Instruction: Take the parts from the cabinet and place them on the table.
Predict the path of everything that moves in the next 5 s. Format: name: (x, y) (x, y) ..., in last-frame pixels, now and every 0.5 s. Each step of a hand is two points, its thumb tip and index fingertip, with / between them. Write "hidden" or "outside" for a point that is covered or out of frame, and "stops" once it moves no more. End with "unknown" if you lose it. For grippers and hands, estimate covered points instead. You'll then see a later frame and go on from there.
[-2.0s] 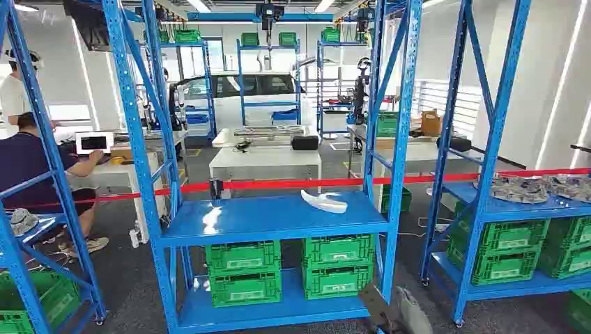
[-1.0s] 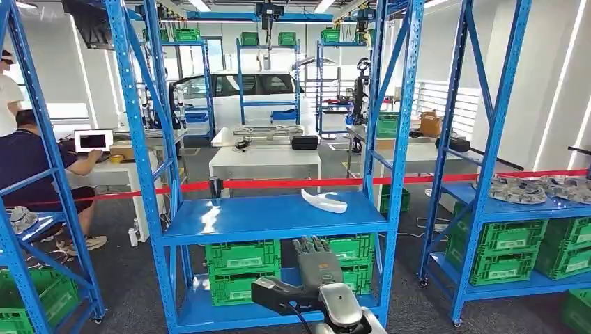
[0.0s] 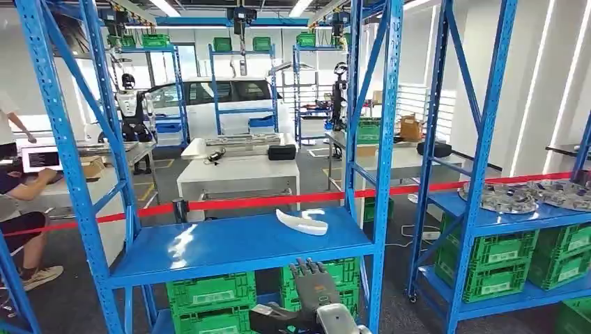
white curved plastic part: (302, 222) (315, 245) (301, 257) (315, 290) (306, 319) hidden (316, 333) hidden (316, 333) stops
right robot hand: (287, 294)/(291, 265) (285, 292)/(288, 262) (285, 286)/(288, 257) (293, 292)/(295, 261) (302, 308)/(305, 278) (306, 310)/(310, 280) (303, 311)/(308, 281) (282, 324)/(287, 293) (262, 333)/(269, 320) outside outside

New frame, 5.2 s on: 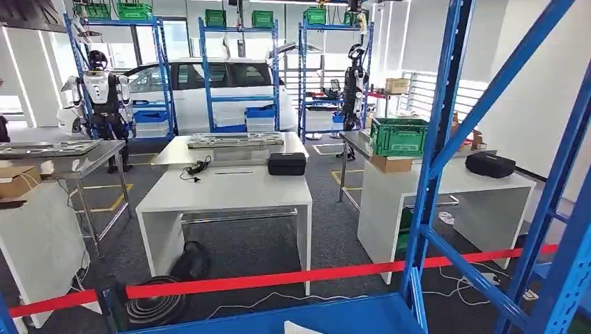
white curved plastic part: (316, 333) (316, 333) (316, 333) (331, 329) (345, 326) (347, 325) (349, 325) (354, 327) (360, 331) (358, 333) (365, 333)

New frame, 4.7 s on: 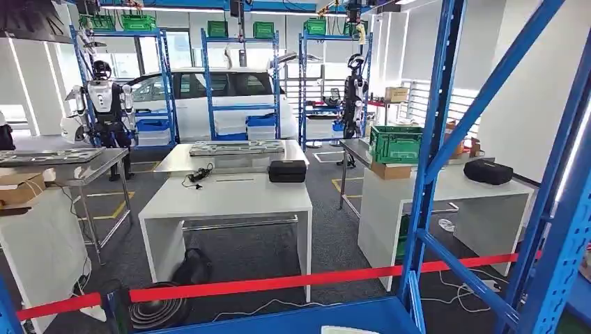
white curved plastic part: (355, 333) (371, 333) (385, 333) hidden hidden hidden hidden hidden hidden hidden hidden
right robot hand: outside outside (307, 328)/(335, 278) (321, 331)/(346, 308) (326, 333)/(351, 314) (309, 328)/(336, 285) (307, 333)/(328, 305) (310, 333)/(329, 331) outside outside outside

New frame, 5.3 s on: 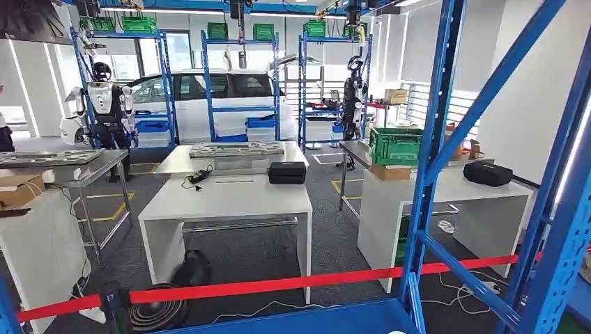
white curved plastic part: (395, 333) hidden hidden hidden (314, 259) (291, 251) (283, 260) (279, 264) (276, 266) (272, 269) (270, 268)
right robot hand: outside outside outside outside (291, 272)/(301, 251) (271, 273)/(284, 254) (264, 284)/(274, 266) (259, 291)/(268, 272) (255, 295)/(263, 277) (250, 300)/(258, 281) (248, 299)/(255, 281)

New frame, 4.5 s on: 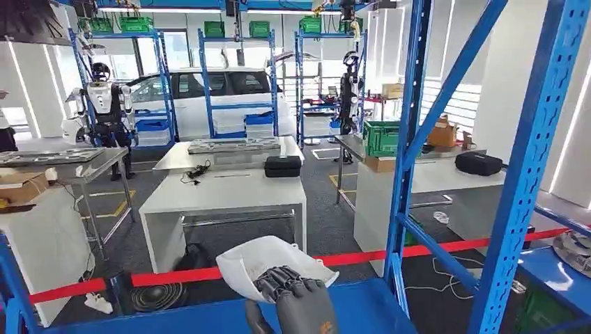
white curved plastic part: (272, 269) (270, 268) (267, 268) (273, 272) (271, 273) (274, 272) (272, 274) (269, 277) (264, 280) (259, 279) (254, 277)
right robot hand: (250, 300)/(258, 281) (248, 299)/(255, 281) (245, 299)/(253, 281) (250, 302)/(257, 284) (247, 303)/(254, 285) (250, 300)/(257, 281) (249, 301)/(257, 283) (246, 304)/(254, 287) (241, 311)/(248, 292) (235, 310)/(242, 291) (231, 310)/(237, 291)

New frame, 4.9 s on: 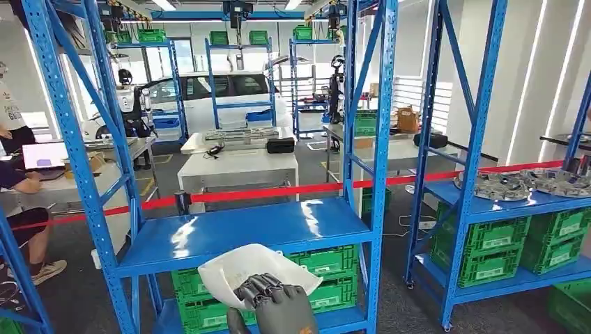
white curved plastic part: (255, 277) (251, 280) (246, 284) (241, 290) (238, 291) (237, 292) (232, 298) (224, 308) (216, 317) (218, 309) (211, 302)
right robot hand: (232, 309)/(237, 291) (229, 311)/(236, 292) (225, 315)/(232, 296) (218, 322)/(224, 302) (215, 326)/(220, 306) (215, 327)/(219, 306) (210, 328)/(215, 311) (202, 331)/(207, 320) (194, 333)/(199, 328) (192, 333)/(198, 327) (198, 333)/(204, 324)

